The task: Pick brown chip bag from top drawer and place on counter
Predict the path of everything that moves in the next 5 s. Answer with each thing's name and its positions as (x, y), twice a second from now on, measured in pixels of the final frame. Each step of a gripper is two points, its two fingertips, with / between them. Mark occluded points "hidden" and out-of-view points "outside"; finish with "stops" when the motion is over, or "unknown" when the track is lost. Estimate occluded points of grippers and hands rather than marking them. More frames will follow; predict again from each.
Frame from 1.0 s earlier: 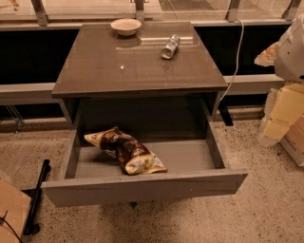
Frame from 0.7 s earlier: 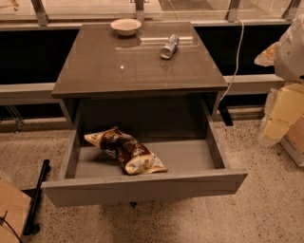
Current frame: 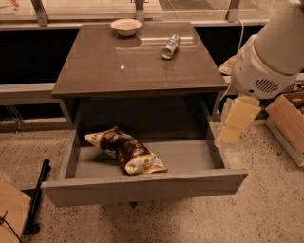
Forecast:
robot gripper: (220, 146)/(218, 136) (206, 148)/(205, 138) (172, 149)/(172, 139) (143, 147)/(144, 137) (130, 147)/(133, 136) (122, 157)/(126, 145) (115, 163)/(119, 149) (108, 163)/(115, 147) (108, 158)/(114, 148) (114, 152)/(117, 147) (121, 146)/(123, 141)

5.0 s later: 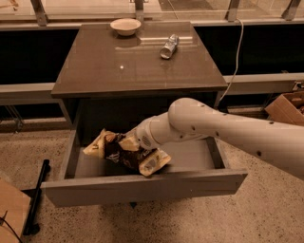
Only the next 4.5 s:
brown chip bag: (127, 152) (145, 133) (167, 105) (175, 85) (169, 73) (157, 53) (148, 29) (146, 28) (144, 29) (138, 51)
robot gripper: (121, 146)/(123, 141) (141, 124)/(143, 119) (162, 95)/(165, 91) (170, 75)/(172, 70) (164, 63)/(166, 57) (155, 43)/(156, 37) (148, 19)/(149, 14) (147, 18)/(148, 12) (146, 19)/(146, 12) (142, 28)/(141, 20)

